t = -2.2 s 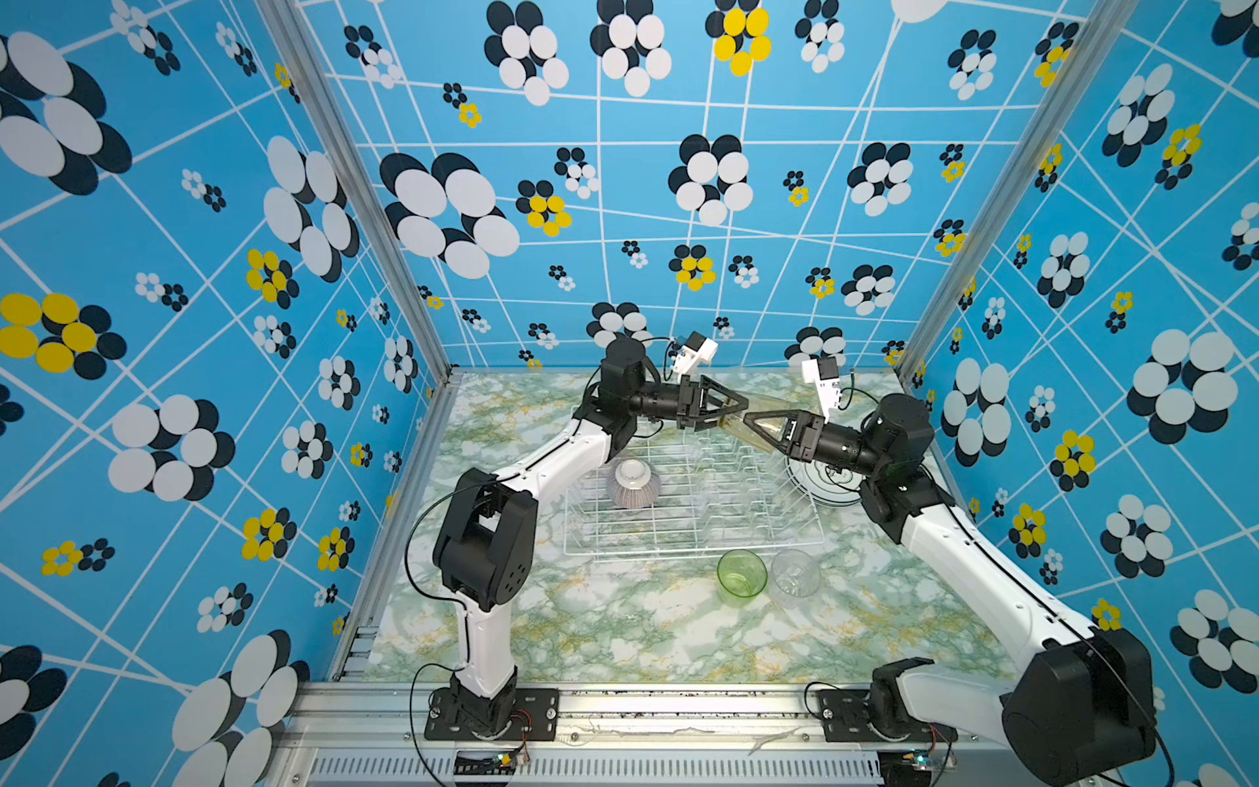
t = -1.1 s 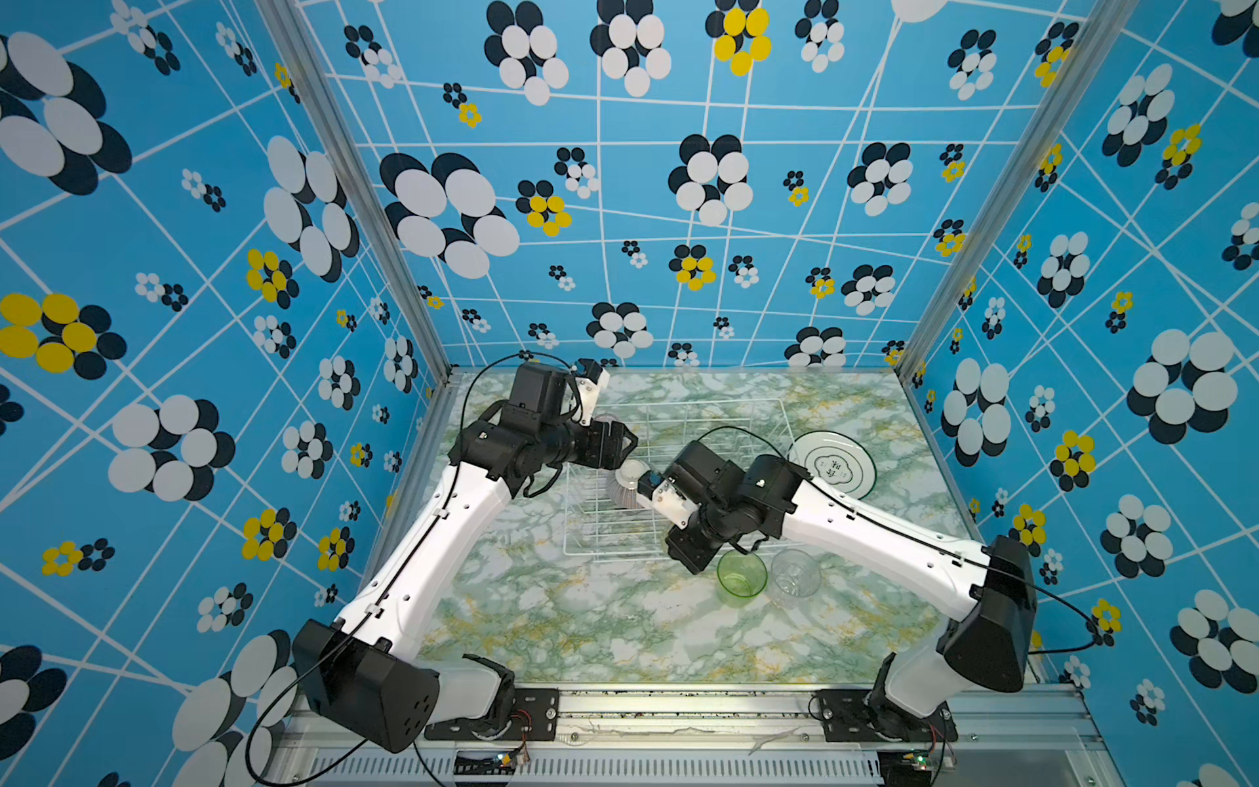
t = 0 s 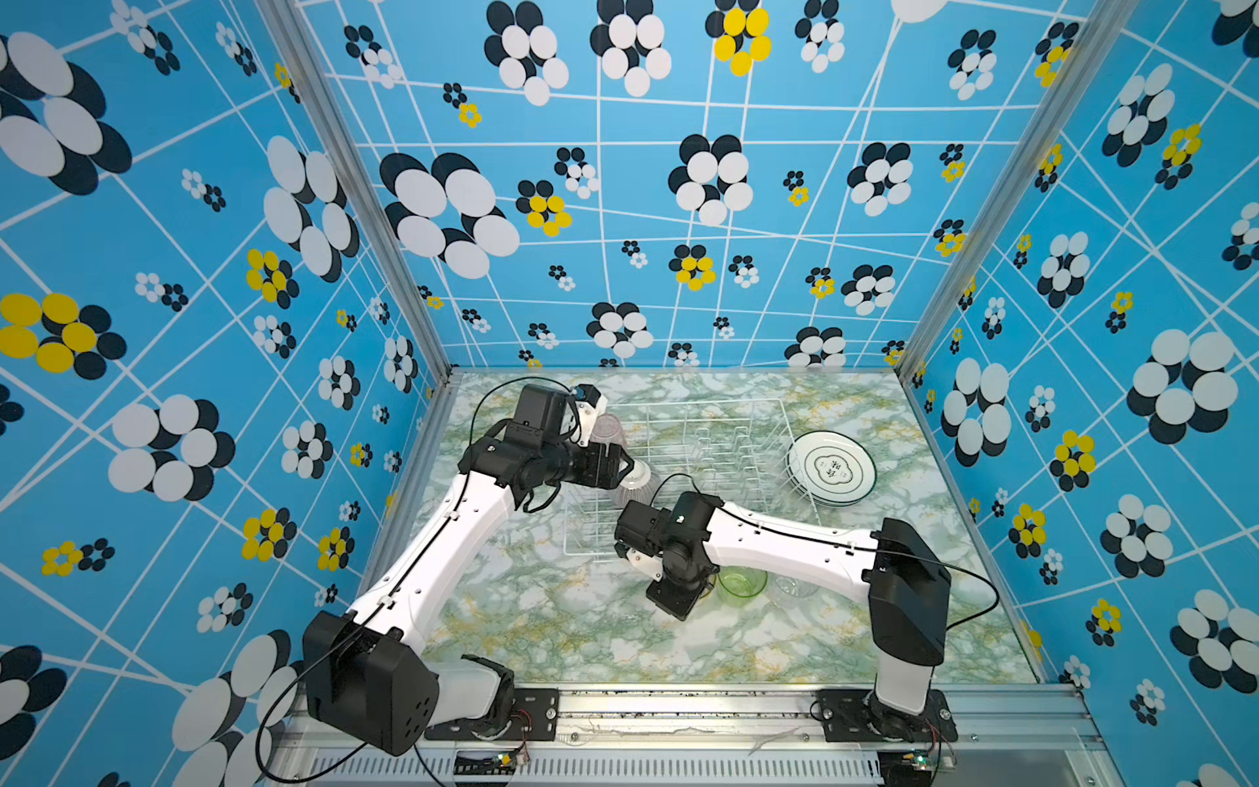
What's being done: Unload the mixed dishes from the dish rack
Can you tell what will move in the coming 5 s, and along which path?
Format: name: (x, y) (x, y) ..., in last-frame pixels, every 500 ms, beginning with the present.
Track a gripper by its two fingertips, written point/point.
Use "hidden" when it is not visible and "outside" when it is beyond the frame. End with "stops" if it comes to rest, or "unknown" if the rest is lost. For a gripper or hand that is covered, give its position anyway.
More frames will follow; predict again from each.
robot's left gripper: (595, 459)/(632, 465) (595, 455)/(632, 463) (589, 457)/(628, 466) (591, 459)/(631, 470) (594, 459)/(635, 471) (601, 427)/(641, 433) (597, 420)/(637, 426) (598, 427)/(635, 432) stops
robot's right gripper: (676, 606)/(678, 603) (679, 612)/(680, 609) (675, 611)/(677, 608) (671, 615)/(682, 597) (676, 583)/(697, 556) (703, 529)/(731, 505) (714, 513)/(744, 493) (714, 506)/(744, 488) (713, 506)/(742, 489) (712, 501)/(741, 485) (712, 481)/(742, 472)

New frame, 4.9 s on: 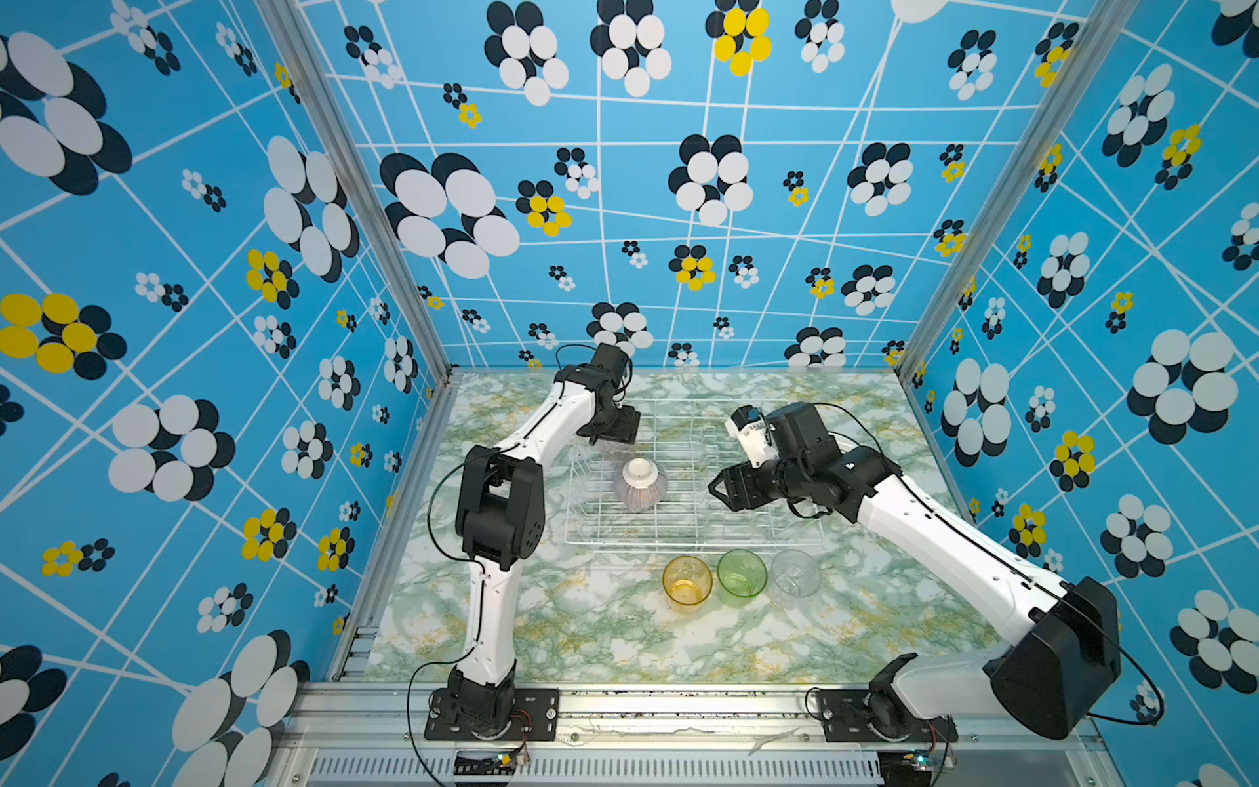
pink translucent cup: (610, 435) (618, 436) (643, 427) (668, 412) (679, 409) (687, 410) (689, 418) (673, 451) (637, 512) hidden hidden
robot's left gripper: (600, 432)/(632, 437) (605, 433)/(637, 436) (613, 415)/(641, 414) (652, 415)/(664, 407) (665, 418)/(672, 408) (680, 415)/(684, 405) (679, 415)/(684, 403) (626, 404)/(652, 399) (574, 422)/(616, 418) (567, 427)/(611, 424) (563, 428)/(607, 424)
robot's right gripper: (711, 488)/(741, 477) (706, 478)/(734, 473) (693, 476)/(708, 474) (685, 456)/(692, 453) (688, 432)/(692, 428) (683, 414)/(683, 414) (683, 415)/(683, 415) (676, 447)/(677, 446) (623, 557)/(624, 555) (621, 606)/(622, 603) (628, 608)/(628, 605)

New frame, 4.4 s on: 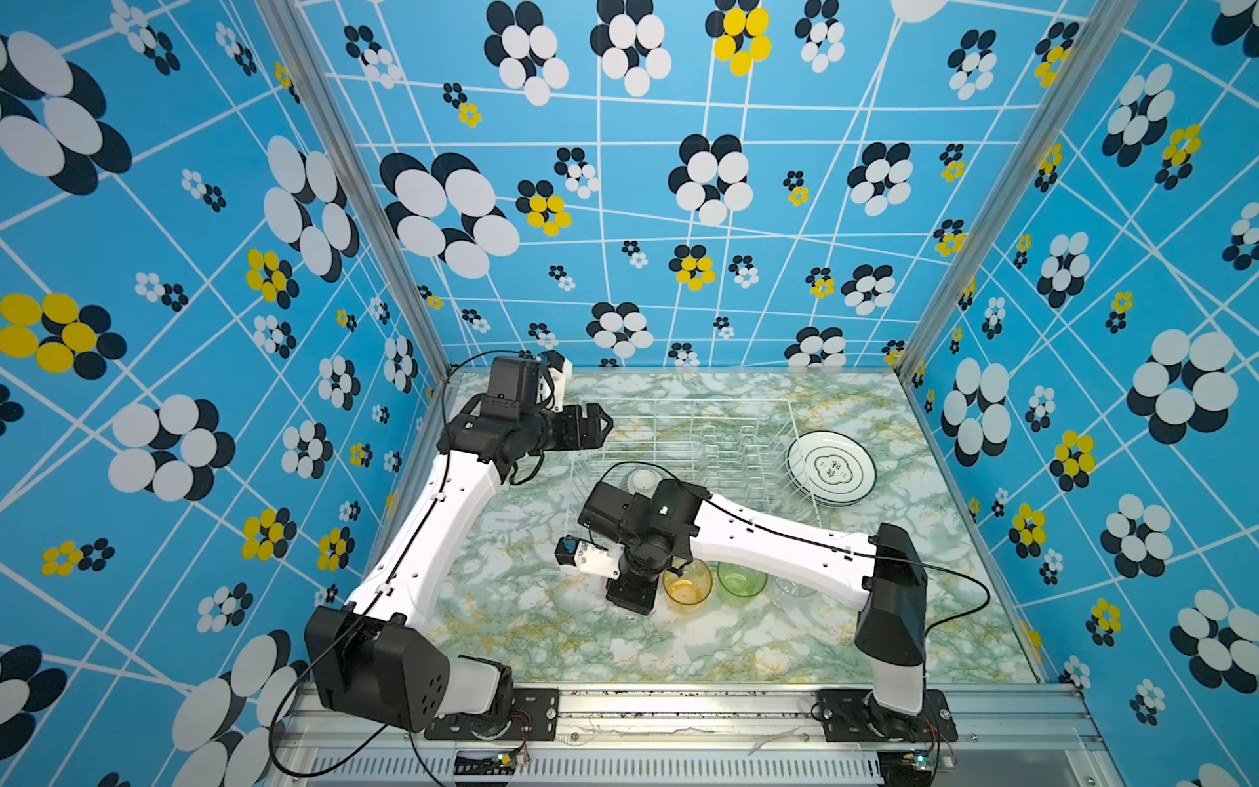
robot's left gripper: (568, 427)/(611, 424) (563, 427)/(607, 423) (563, 428)/(607, 424) (565, 429)/(607, 426) (565, 435)/(605, 434) (572, 450)/(612, 454) (614, 471)/(642, 480) (627, 477)/(656, 488) stops
robot's right gripper: (619, 603)/(620, 600) (629, 608)/(629, 605) (629, 611)/(630, 608) (630, 611)/(632, 601) (625, 610)/(631, 584) (657, 550)/(672, 519) (699, 504)/(724, 485) (718, 491)/(745, 478) stops

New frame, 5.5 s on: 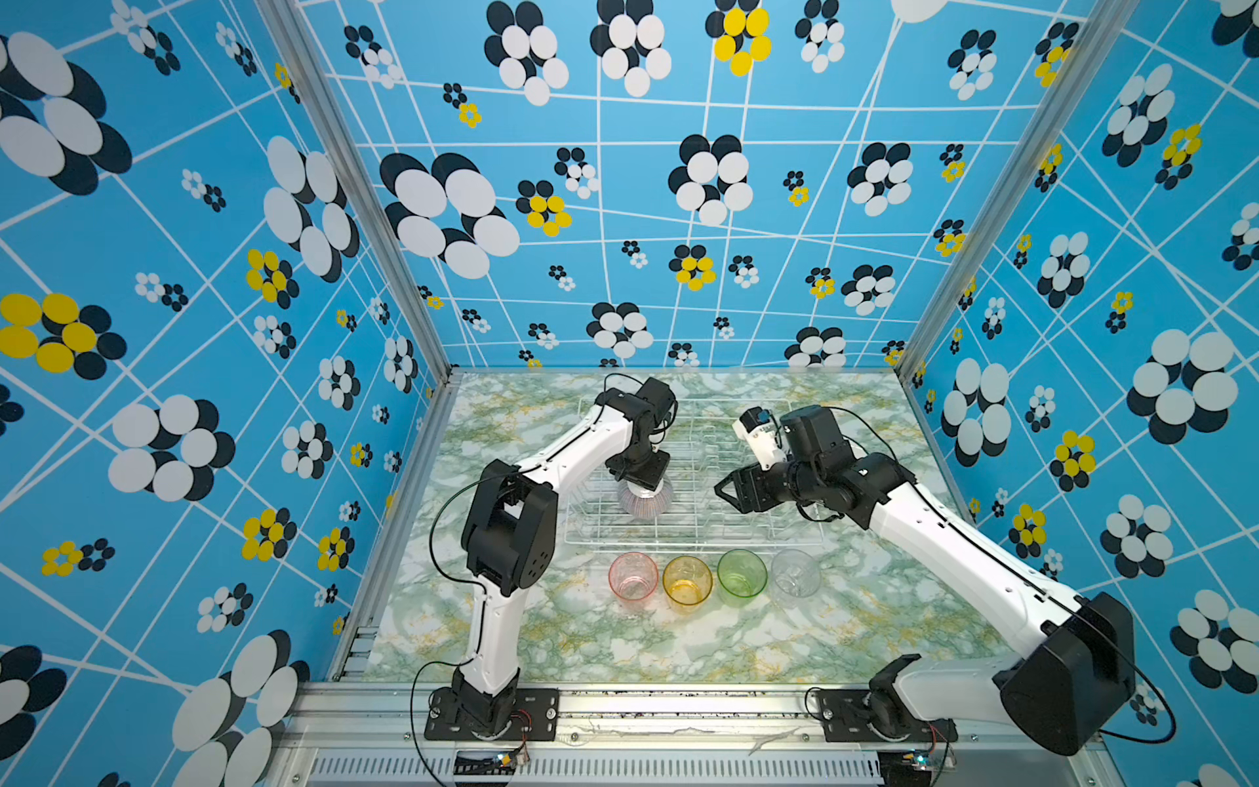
striped ceramic bowl: (645, 492) (654, 480) (663, 469) (664, 468) (661, 468) (657, 467) (650, 473) (651, 471) (655, 467) (661, 463) (674, 457)
robot's left gripper: (634, 479)/(655, 487) (635, 483)/(649, 487) (634, 448)/(662, 457) (653, 443)/(680, 454) (651, 446)/(675, 457) (650, 448)/(671, 457) (635, 455)/(657, 462) (635, 455)/(656, 458) (636, 455)/(656, 455) (640, 446)/(658, 444) (650, 443)/(666, 438)
robot's right gripper: (717, 490)/(743, 480) (694, 493)/(717, 488) (708, 489)/(734, 485) (733, 470)/(760, 467) (737, 469)/(765, 468) (737, 468)/(763, 467) (719, 465)/(741, 467) (691, 480)/(710, 483) (687, 482)/(700, 486) (681, 479)/(693, 483) (674, 459)/(683, 464)

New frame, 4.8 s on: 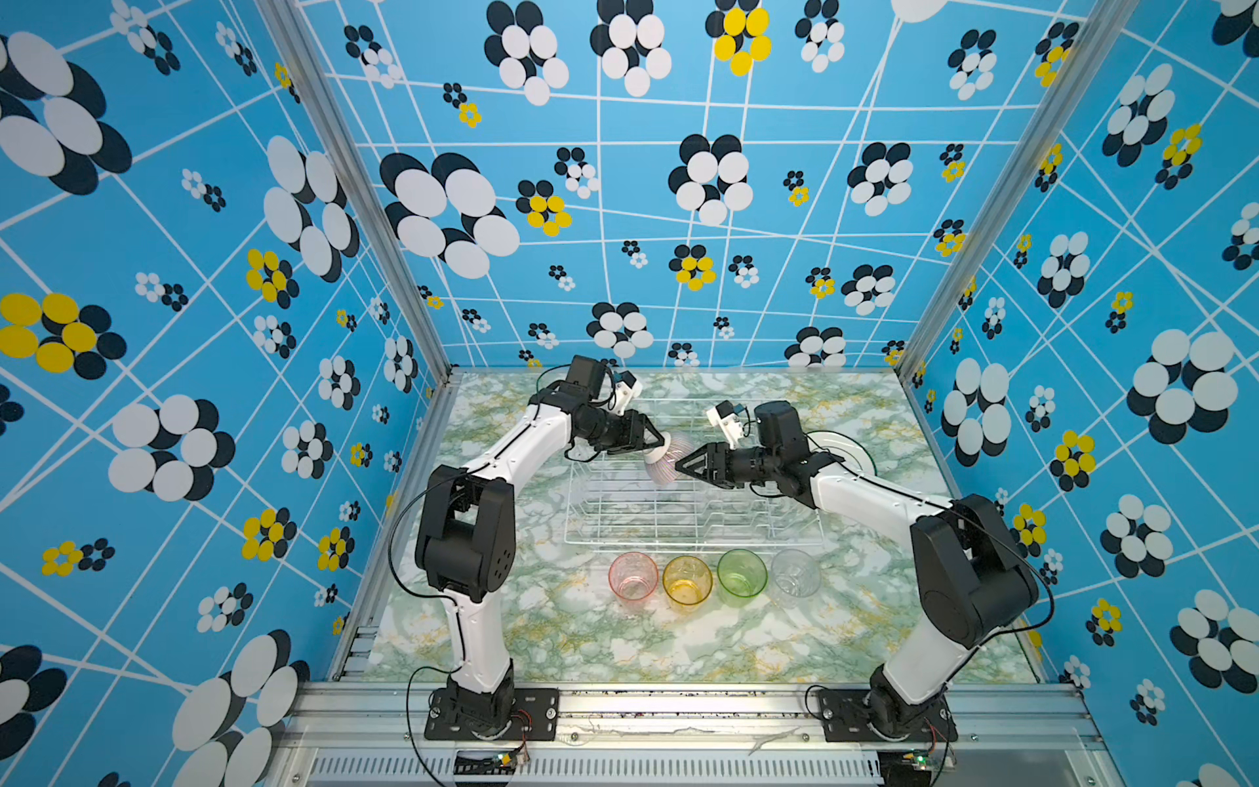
striped ceramic bowl: (669, 460) (681, 453) (687, 449) (651, 481) (616, 513) (587, 543) (583, 561) (578, 579) stops
robot's left gripper: (646, 445)/(663, 442) (658, 440)/(672, 434) (664, 434)/(676, 428) (657, 434)/(670, 429) (583, 409)/(616, 410) (501, 431)/(539, 424) stops
robot's right gripper: (676, 466)/(686, 471) (673, 450)/(680, 455) (674, 439)/(675, 440) (679, 450)/(680, 451) (665, 453)/(667, 452) (575, 595)/(575, 589) (563, 633)/(562, 627) (579, 615)/(578, 609) (584, 610)/(583, 605) (585, 610)/(584, 602) (592, 622)/(589, 597)

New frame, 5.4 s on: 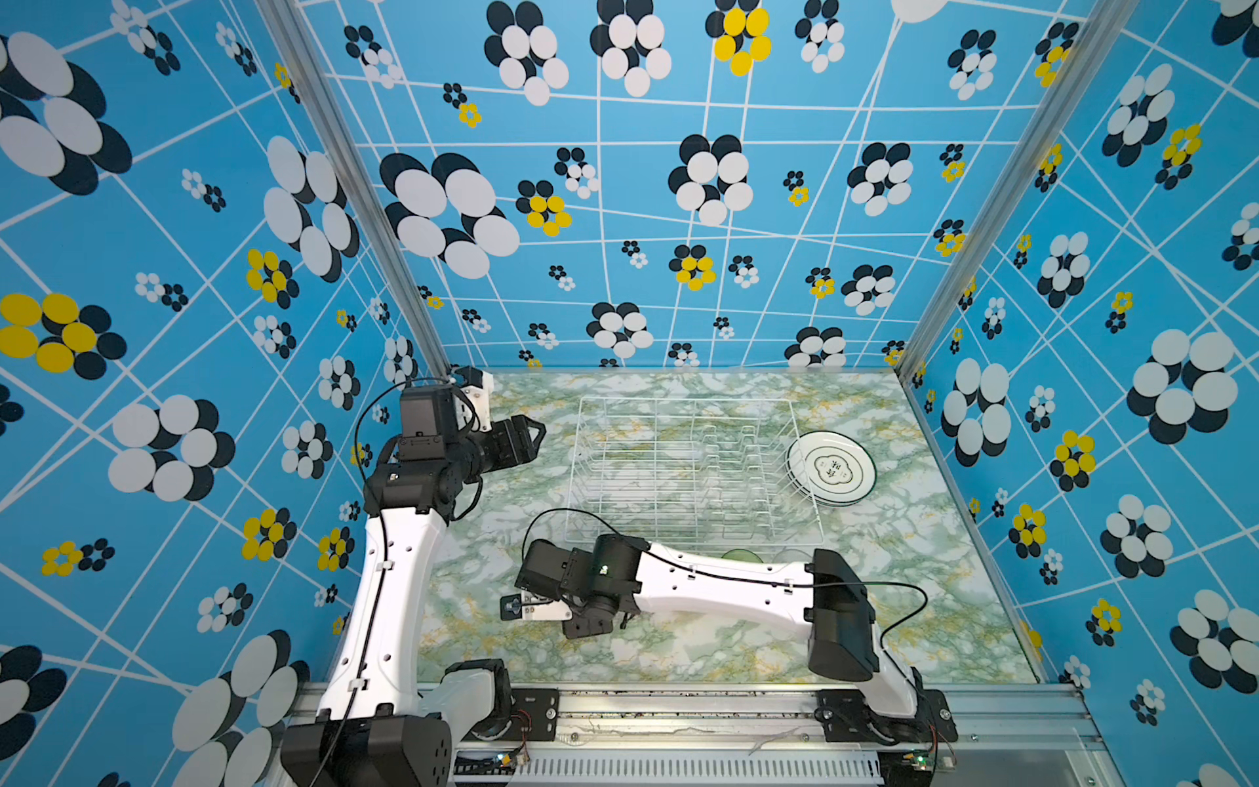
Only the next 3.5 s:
robot's left gripper: (509, 437)/(544, 429) (501, 444)/(540, 436) (499, 454)/(547, 450) (512, 479)/(556, 479) stops
robot's right gripper: (577, 617)/(575, 588) (631, 553)/(642, 517) (773, 467)/(814, 453) (809, 466)/(853, 462) (842, 472)/(892, 481) (837, 483)/(882, 492) (841, 474)/(886, 485) (833, 473)/(881, 484)

